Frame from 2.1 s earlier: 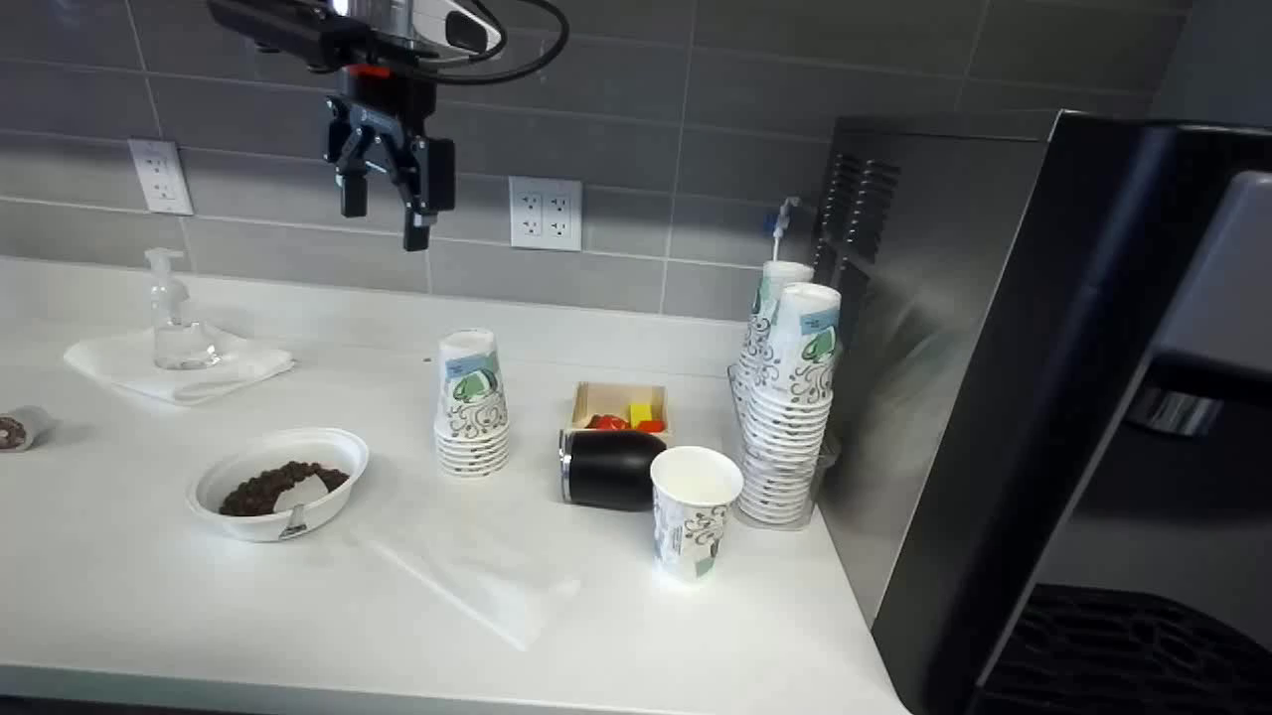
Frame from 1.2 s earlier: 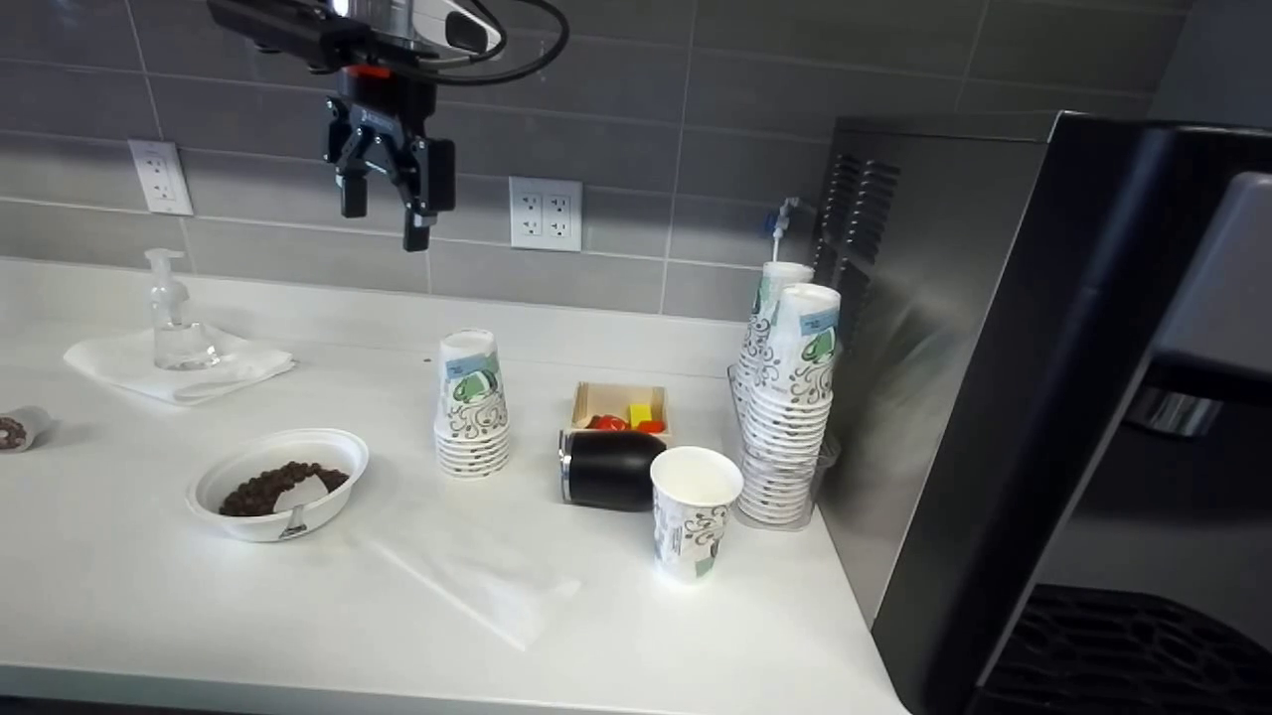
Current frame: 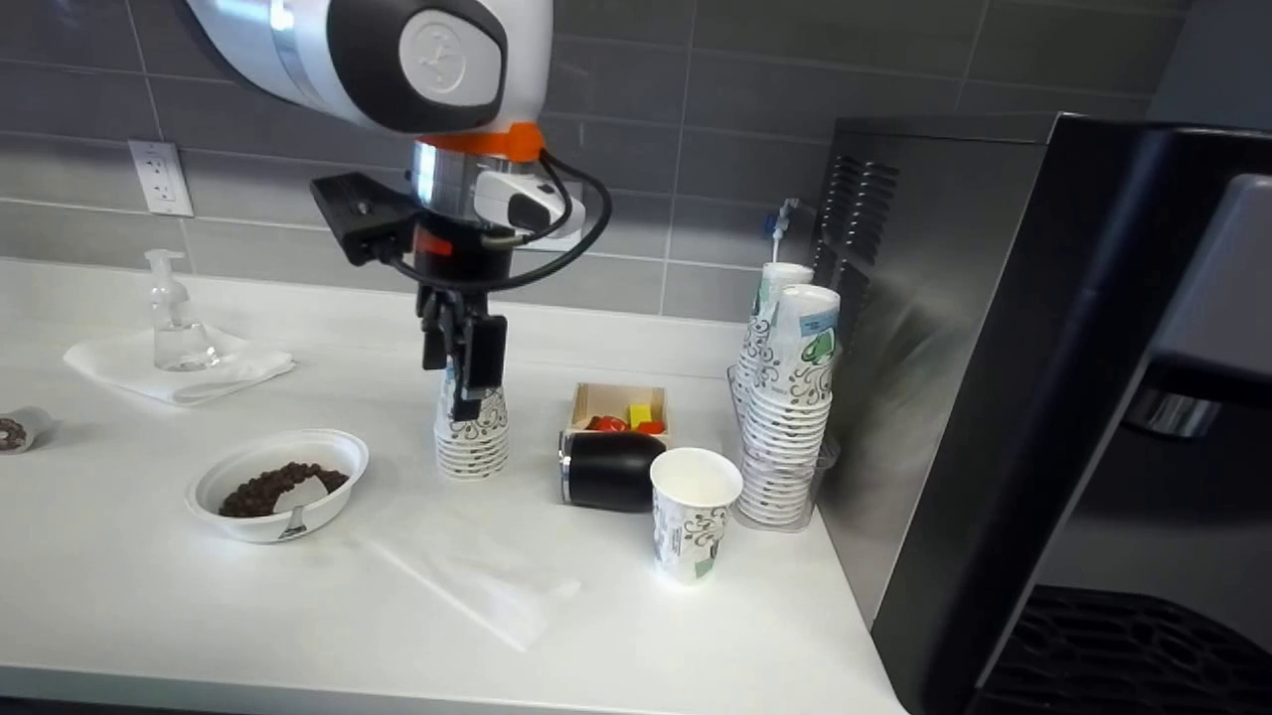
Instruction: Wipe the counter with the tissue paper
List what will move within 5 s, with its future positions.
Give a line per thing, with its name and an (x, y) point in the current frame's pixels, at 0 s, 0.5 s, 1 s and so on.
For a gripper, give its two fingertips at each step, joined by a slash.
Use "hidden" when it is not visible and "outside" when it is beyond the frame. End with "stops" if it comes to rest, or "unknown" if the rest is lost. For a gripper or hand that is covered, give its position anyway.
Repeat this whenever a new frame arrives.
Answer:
white tissue paper: (477, 572) (477, 572) (477, 572) (492, 572) (507, 548) (561, 569) (554, 605) (498, 584) (515, 577) (491, 606) (458, 586)
gripper: (466, 420)/(435, 375) (448, 515)/(425, 464) (425, 565)/(408, 514) (448, 566)/(435, 528) (460, 542)/(457, 534) (516, 550)/(515, 544) (501, 593)/(500, 586) (453, 564)/(452, 558) (478, 544)/(478, 538) (450, 596)/(449, 590) (397, 565)/(395, 559)

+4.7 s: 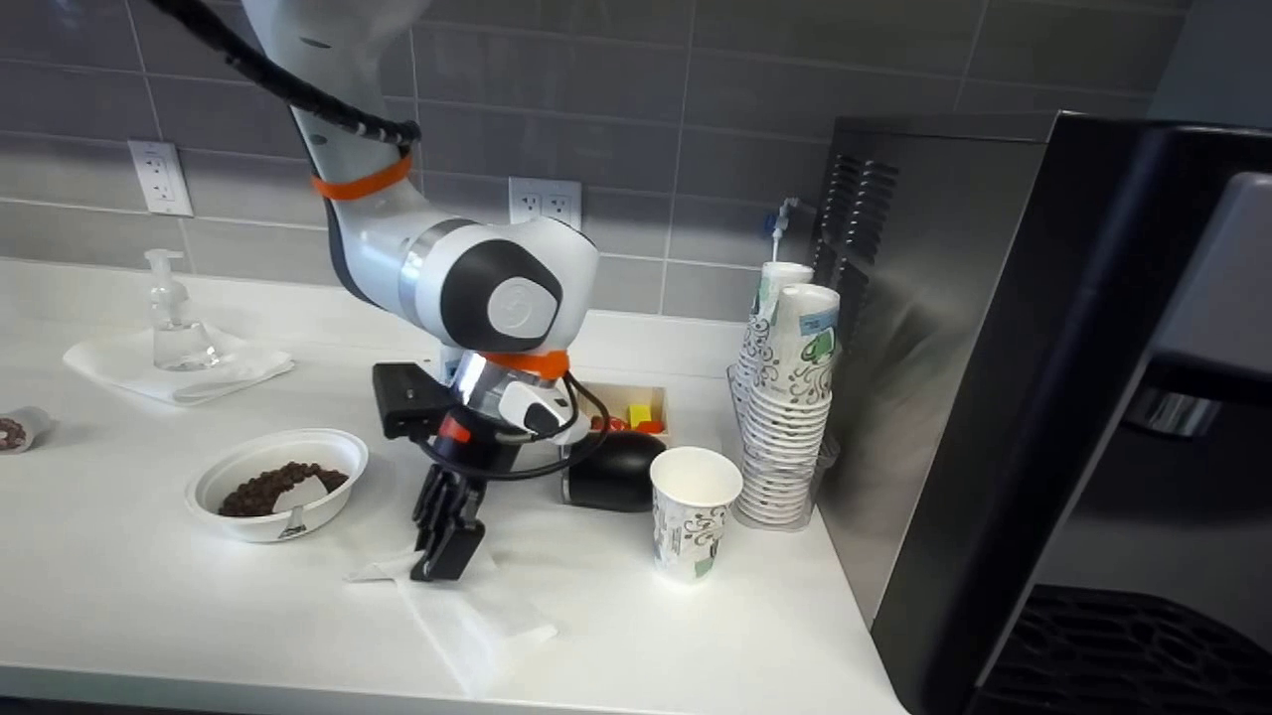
white tissue paper: (459, 614) (457, 562) (473, 598) (453, 611) (517, 568) (531, 596) (499, 622) (532, 623) (565, 625) (566, 611) (597, 600)
black tumbler: (614, 471) (614, 471) (614, 471) (614, 471) (614, 471) (614, 471) (614, 471) (620, 474) (627, 477) (631, 479) (650, 483)
gripper: (418, 592)/(417, 586) (410, 548)/(408, 542) (430, 580)/(428, 575) (405, 592)/(403, 586) (472, 547)/(471, 541) (484, 577)/(483, 571) (451, 595)/(450, 589) (513, 532)/(513, 526) (555, 582)/(555, 575) (518, 574)/(519, 567) (542, 538)/(544, 531)

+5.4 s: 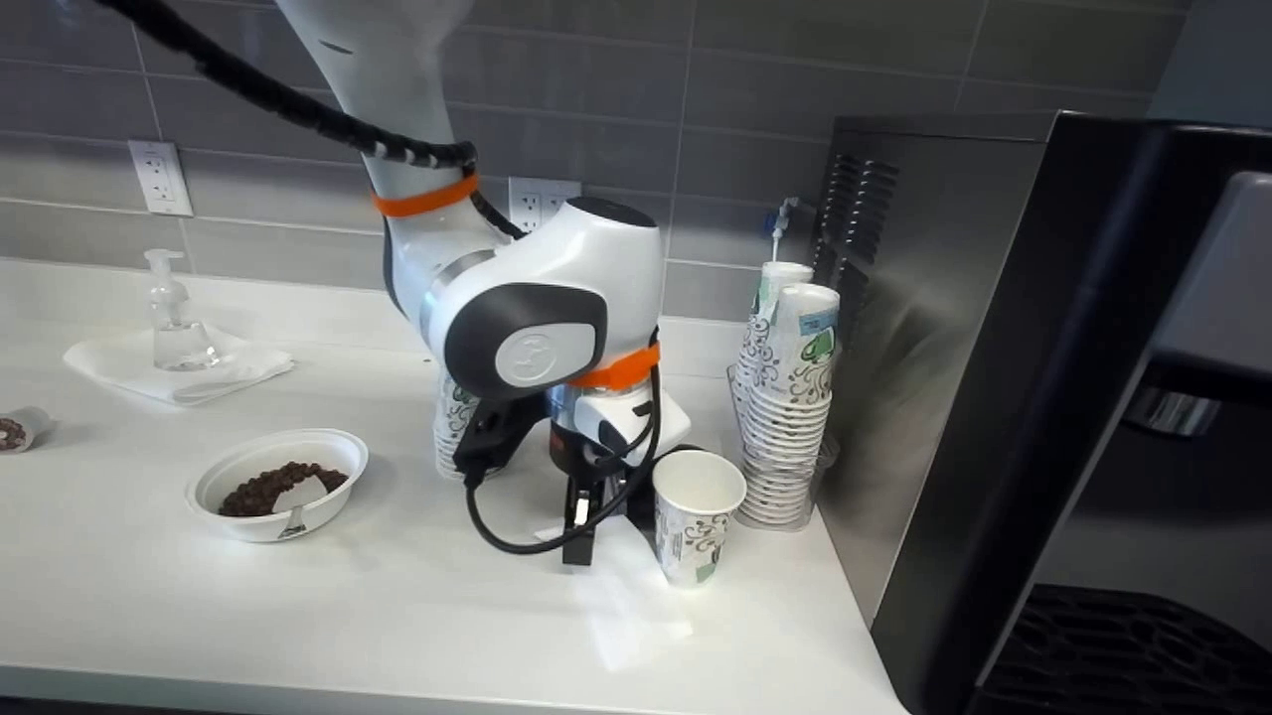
white tissue paper: (622, 592) (579, 584) (588, 548) (554, 591) (512, 577) (517, 553) (467, 574) (462, 547) (454, 562) (422, 587) (426, 561)
gripper: (578, 555)/(579, 547) (528, 556)/(528, 548) (539, 518)/(537, 511) (495, 584)/(492, 577) (462, 549)/(458, 543) (470, 548)/(466, 543) (414, 581)/(409, 576) (417, 536)/(412, 532) (410, 564)/(405, 559) (372, 594)/(366, 590) (387, 551)/(382, 546)

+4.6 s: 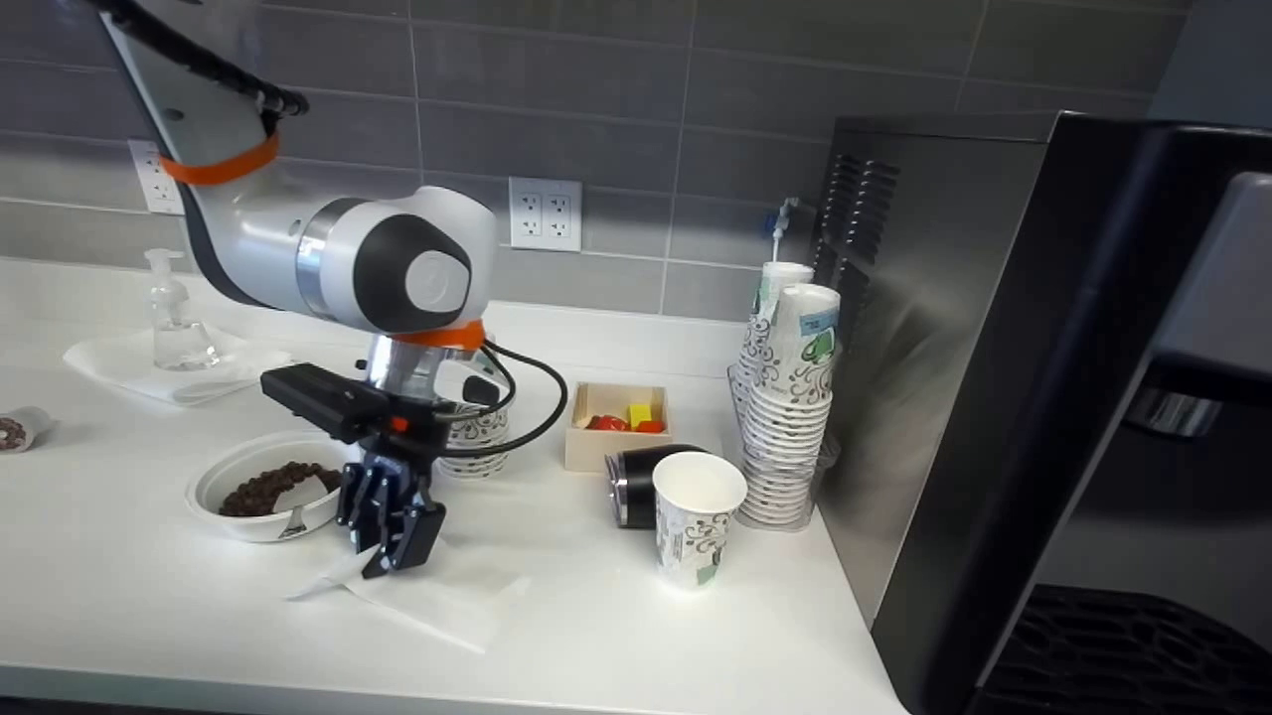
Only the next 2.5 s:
white tissue paper: (415, 592) (428, 557) (444, 568) (462, 585) (473, 600) (473, 600)
gripper: (372, 588)/(366, 584) (385, 550)/(380, 545) (376, 564)/(371, 560) (415, 570)/(404, 559) (440, 546)/(406, 514) (432, 513)/(387, 478)

